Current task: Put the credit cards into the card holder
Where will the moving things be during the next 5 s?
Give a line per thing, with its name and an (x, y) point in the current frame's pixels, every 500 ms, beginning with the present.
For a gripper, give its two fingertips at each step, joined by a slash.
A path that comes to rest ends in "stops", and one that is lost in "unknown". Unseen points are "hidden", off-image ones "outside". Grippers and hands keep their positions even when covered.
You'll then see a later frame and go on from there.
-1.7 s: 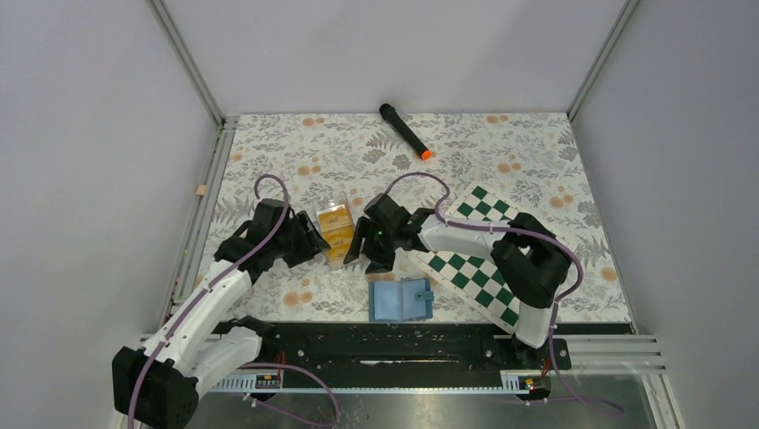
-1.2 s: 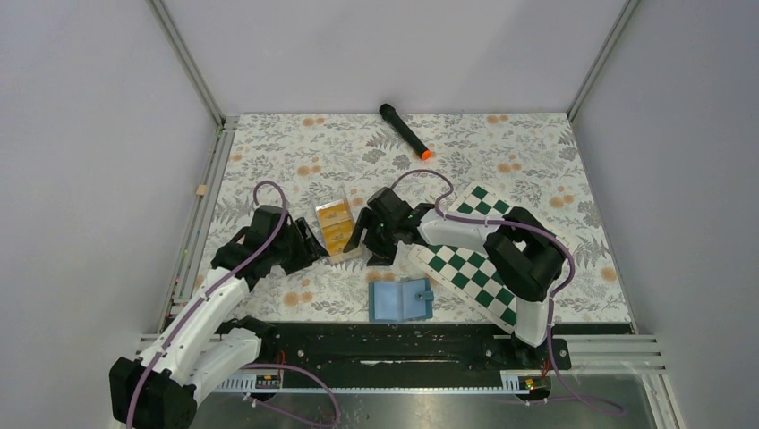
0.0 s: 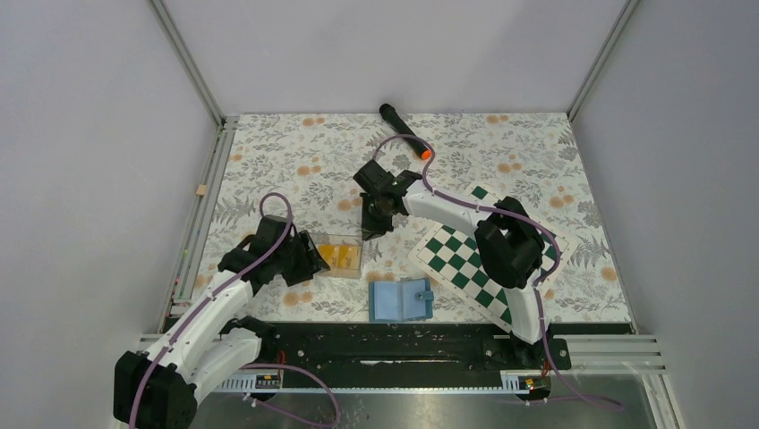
clear plastic card tray: (327, 256) (327, 256) (330, 259) (339, 266) (343, 265) stops
orange credit card: (345, 257) (345, 257) (348, 258) (357, 263) (361, 265) stops
orange credit card: (339, 257) (339, 257) (342, 259) (352, 264) (355, 265) stops
robot's left gripper: (313, 275)/(328, 267) (324, 260)/(336, 254) (328, 248)/(338, 244) (334, 246)/(341, 243) (345, 265)/(350, 263) (356, 262)/(361, 260) (365, 260)/(369, 259) (363, 261)/(365, 260) (359, 267)/(364, 266) (364, 266)/(365, 266) (365, 263)/(365, 263)
robot's right gripper: (365, 237)/(366, 237) (365, 241)/(382, 240) (365, 251)/(373, 252) (377, 250)/(378, 250) (381, 267)/(385, 267) (381, 267)/(384, 268) (381, 267)/(384, 268) (383, 268)/(386, 268) (376, 261)/(384, 262) (381, 263)/(385, 263) (382, 265)/(383, 265)

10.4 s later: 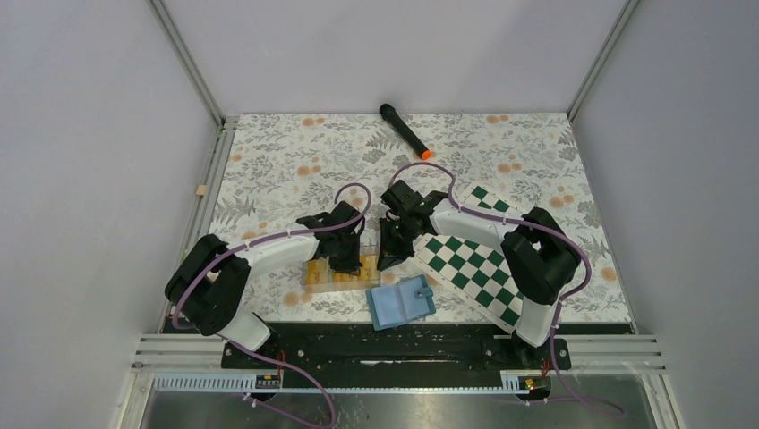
orange credit card: (361, 268) (361, 268) (361, 268) (361, 268) (361, 268) (361, 268) (361, 263) (364, 238) (382, 258) (386, 258) (393, 265)
robot's left gripper: (359, 273)/(359, 273) (360, 274)/(360, 274) (363, 270)/(363, 270) (360, 273)/(360, 273) (362, 270)/(363, 270) (371, 270)/(375, 270) (370, 269)/(371, 269) (359, 245)/(360, 245) (382, 264)/(382, 264) (385, 263)/(385, 263) (375, 271)/(381, 270)
robot's right gripper: (379, 268)/(379, 268) (379, 270)/(380, 270) (380, 270)/(380, 270) (380, 270)/(380, 270) (380, 270)/(380, 270) (379, 269)/(379, 269) (377, 266)/(382, 267) (388, 233)/(405, 238) (394, 259)/(399, 263) (392, 257)/(392, 258) (398, 266)/(398, 266)

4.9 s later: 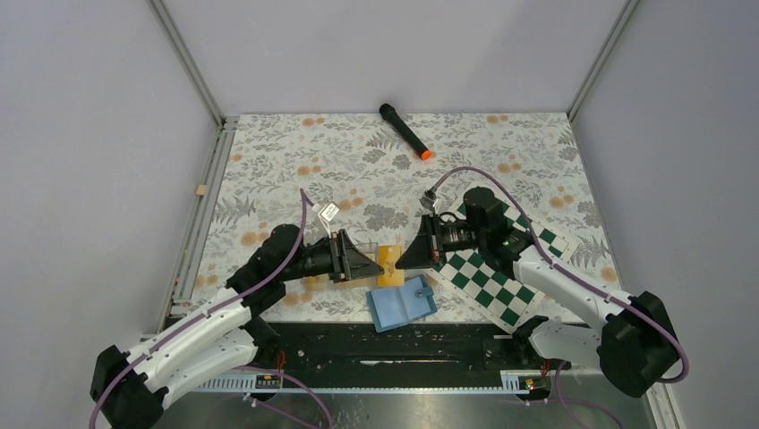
clear plastic card tray: (342, 267) (342, 266) (342, 264) (345, 249) (347, 238) stops
orange credit card: (390, 265) (410, 270) (418, 283) (416, 287) (412, 290) (408, 294) (408, 294) (411, 297) stops
orange credit card: (358, 265) (358, 265) (358, 264) (361, 252) (363, 241) stops
robot's left gripper: (378, 270)/(383, 268) (348, 299)/(351, 298) (340, 304)/(343, 304) (355, 279)/(359, 278) (358, 278)/(365, 277) (366, 303)/(369, 302) (376, 302)/(377, 302) stops
robot's right gripper: (396, 265)/(396, 265) (417, 274)/(417, 274) (423, 284)/(423, 284) (421, 286)/(421, 286) (415, 292)/(415, 292) (411, 295)/(411, 295) (414, 293)/(414, 293) (414, 297)/(414, 297) (420, 304)/(420, 304) (419, 310)/(419, 310) (414, 306)/(414, 306)

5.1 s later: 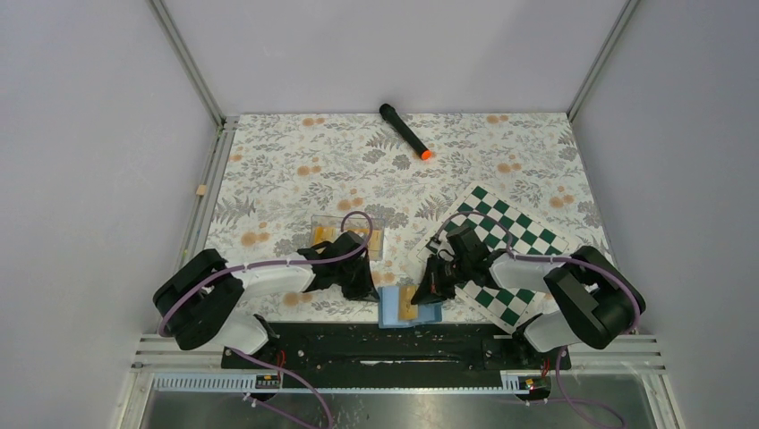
orange credit card: (408, 302) (404, 304) (400, 305) (395, 305) (388, 305) stops
robot's left gripper: (378, 299)/(378, 299) (376, 298)/(376, 298) (376, 298)/(376, 298) (375, 297)/(375, 297) (356, 294)/(362, 293) (356, 271)/(365, 269) (348, 235)/(357, 231) (352, 245)/(359, 243) (360, 246)/(363, 245) stops
robot's right gripper: (412, 302)/(412, 302) (401, 303)/(403, 304) (399, 298)/(412, 301) (397, 307)/(398, 307) (400, 302)/(411, 302) (401, 295)/(413, 295) (383, 252)/(401, 255) (382, 246)/(396, 248) (381, 249)/(385, 250) stops

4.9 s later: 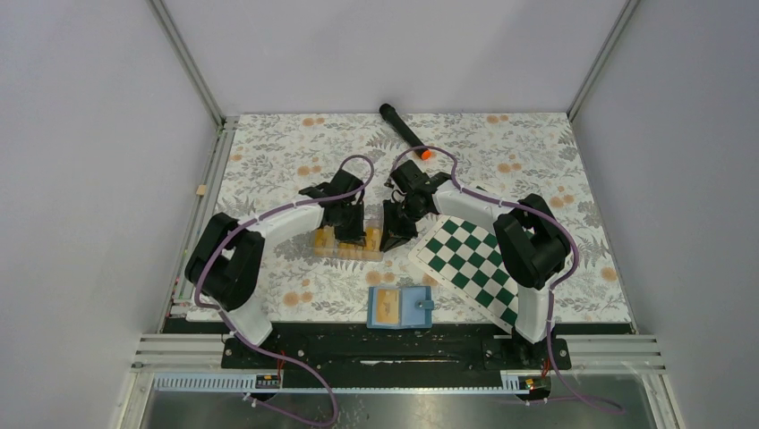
orange credit card: (363, 241) (363, 241) (363, 241) (363, 241) (363, 236) (365, 216) (373, 235) (385, 277) (389, 287) stops
robot's left gripper: (364, 243)/(365, 243) (363, 248)/(365, 248) (363, 248)/(365, 248) (368, 242)/(370, 242) (374, 249)/(374, 249) (369, 234)/(369, 234) (365, 248)/(366, 248) (382, 290)/(382, 290) (387, 295)/(387, 295) stops
robot's right gripper: (381, 250)/(383, 250) (381, 251)/(382, 251) (381, 251)/(382, 252) (381, 251)/(382, 252) (380, 252)/(382, 252) (377, 246)/(391, 248) (407, 257)/(425, 261) (423, 299)/(436, 303) (427, 298)/(435, 299) (419, 308)/(419, 308) (425, 312)/(425, 312)

